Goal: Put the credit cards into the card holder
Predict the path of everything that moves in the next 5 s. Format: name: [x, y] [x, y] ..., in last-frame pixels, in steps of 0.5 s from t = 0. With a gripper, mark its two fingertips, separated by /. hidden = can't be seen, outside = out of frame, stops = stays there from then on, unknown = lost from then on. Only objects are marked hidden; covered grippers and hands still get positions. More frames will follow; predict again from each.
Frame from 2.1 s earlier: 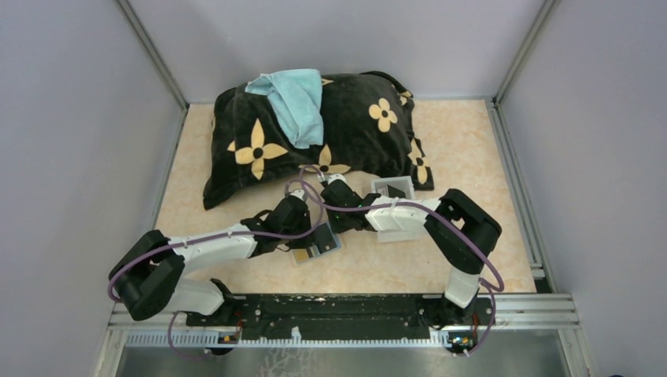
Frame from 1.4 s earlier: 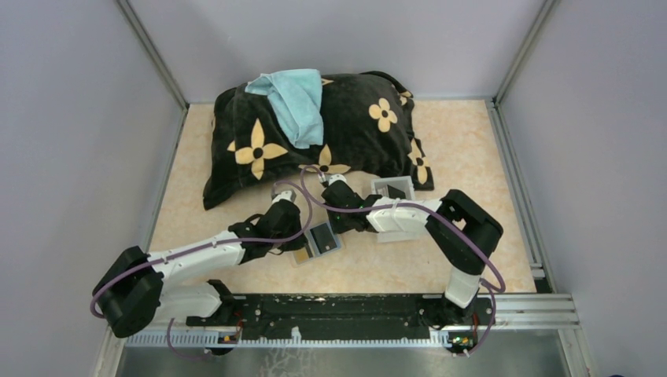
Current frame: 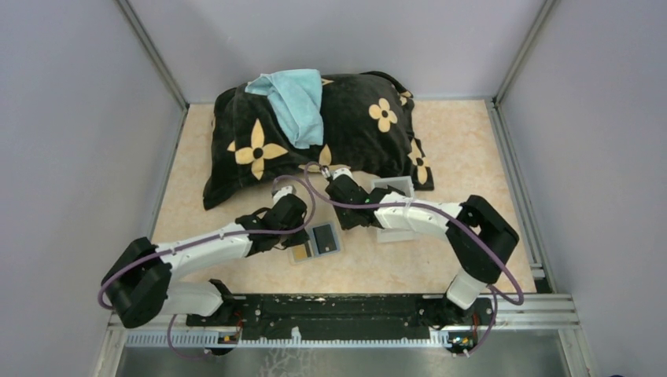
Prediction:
robot's left gripper: [308, 236]/[308, 236] [301, 238]/[312, 236] [319, 225]/[331, 223] [335, 215]/[347, 214] [352, 208]/[364, 207] [364, 209]/[375, 208] [368, 208]/[378, 207] [370, 206]/[380, 204] stops
robot's right gripper: [343, 221]/[347, 219] [357, 177]/[376, 172] [383, 182]/[402, 179] [384, 191]/[402, 190] [382, 194]/[400, 194] [382, 195]/[397, 196] [385, 195]/[397, 195] [384, 195]/[397, 196] [385, 193]/[396, 194] [390, 192]/[396, 192] [407, 187]/[408, 187]

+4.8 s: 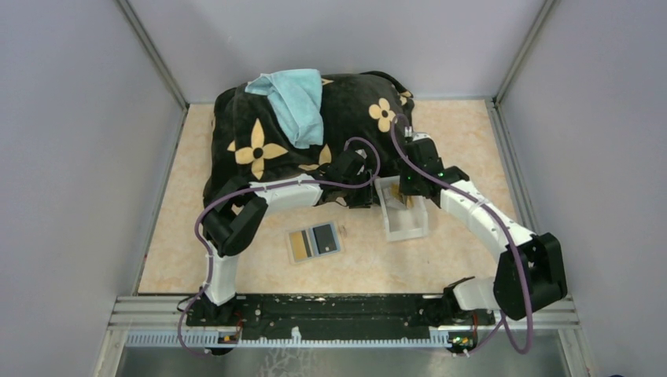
black credit card: hidden hidden hidden [379, 206] [363, 221] [354, 218] [348, 211] [346, 209] [349, 210] [349, 212] [339, 218]
robot's left gripper: [371, 205]/[382, 203] [370, 196]/[381, 194] [364, 202]/[374, 204] [363, 204]/[372, 209] [357, 206]/[362, 211] [355, 221]/[355, 221] [346, 210]/[346, 210] [345, 209]/[345, 209] [350, 210]/[350, 210] [347, 214]/[348, 211] [315, 224]/[321, 218]
robot's right gripper: [402, 187]/[403, 187] [413, 187]/[414, 187] [411, 177]/[412, 177] [386, 204]/[387, 204] [373, 214]/[374, 214] [365, 209]/[366, 209] [363, 211]/[374, 210] [358, 210]/[367, 209] [352, 208]/[359, 209] [351, 211]/[351, 211] [339, 210]/[339, 210]

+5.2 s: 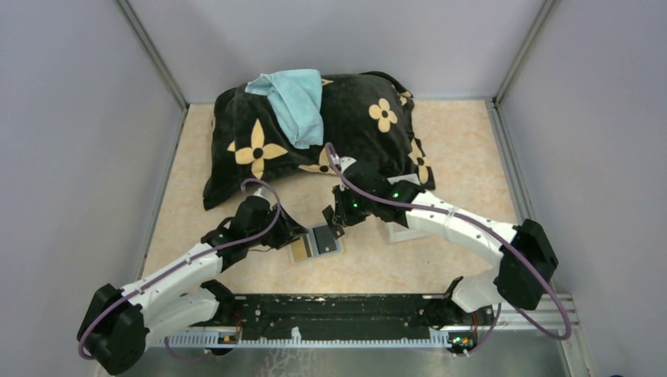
black credit card: [332, 221] [337, 225] [338, 227] [337, 229] [338, 231] [337, 232] [337, 233] [337, 234] [336, 235] [334, 236] [321, 232]
robot's left gripper: [300, 235]/[307, 230] [288, 248]/[296, 243] [286, 254]/[294, 249] [285, 255]/[293, 250] [287, 254]/[295, 249] [288, 254]/[296, 249] stops
robot's right gripper: [334, 220]/[335, 219] [340, 225]/[341, 224] [338, 226]/[339, 225] [337, 228]/[338, 228] [338, 229]/[338, 229] [339, 229]/[340, 229] [343, 229]/[343, 229] [344, 230]/[345, 230] [339, 234]/[340, 234] [337, 235]/[337, 235] [322, 227]/[323, 227]

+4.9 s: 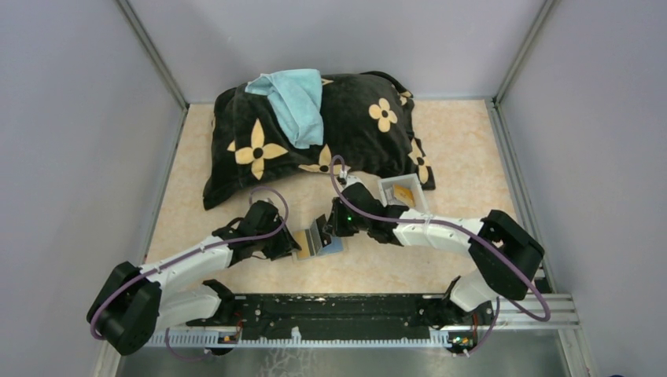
robot's left gripper: [292, 252]/[299, 248] [291, 253]/[298, 249] [280, 261]/[288, 257] [282, 259]/[289, 255] stops

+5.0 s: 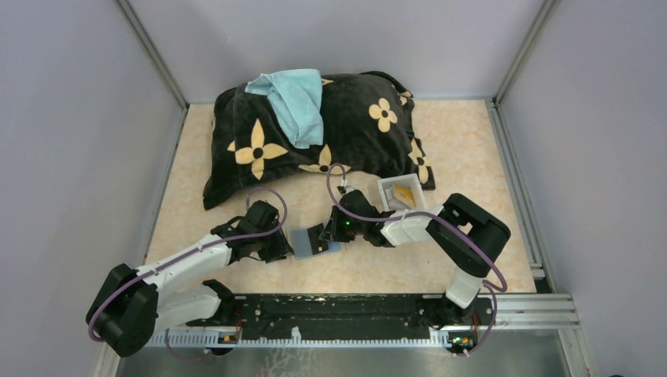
open card holder: [315, 242] [315, 242] [315, 242] [315, 242] [316, 242] [319, 241] [327, 240] [333, 238] stops
robot's left gripper: [285, 256]/[293, 252] [287, 255]/[292, 253] [288, 255]/[292, 253] [288, 255]/[292, 253] [289, 254]/[293, 252] [290, 254]/[293, 252] [291, 253]/[295, 251] [296, 250]/[299, 248] [299, 249]/[302, 248] stops
robot's right gripper: [321, 237]/[322, 237] [322, 237]/[322, 237] [322, 238]/[322, 238] [318, 239]/[319, 239] [312, 240]/[316, 240] [310, 241]/[320, 240] [318, 239]/[331, 237] [312, 243]/[335, 235] stops

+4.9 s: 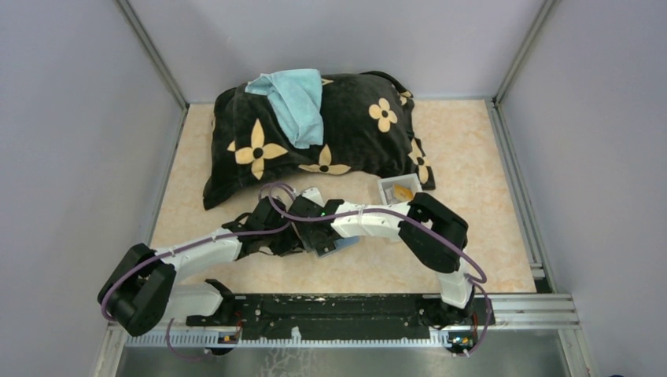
open card holder: [335, 237] [336, 236] [341, 236] [346, 236] [348, 236] [348, 236] [346, 236] [345, 237] stops
black credit card: [324, 242] [324, 242] [334, 241] [338, 241] [337, 241] [336, 241] [334, 241] hidden hidden hidden hidden
robot's left gripper: [302, 249]/[305, 248] [302, 249]/[305, 247] [302, 249]/[305, 247] [303, 248]/[307, 246] [306, 247]/[310, 245] [308, 246]/[311, 245] [312, 245]/[315, 243] [315, 244]/[318, 243] [316, 244]/[319, 243] [315, 246]/[318, 244] [310, 249]/[313, 247]
robot's right gripper: [314, 245]/[333, 236] [315, 244]/[336, 235] [329, 242]/[351, 232] [342, 230]/[365, 222] [362, 222]/[385, 215] [367, 217]/[379, 213] [371, 216]/[372, 215] [350, 216]/[351, 216] [331, 228]/[332, 228] [317, 246]/[318, 246] [309, 255]/[315, 252]

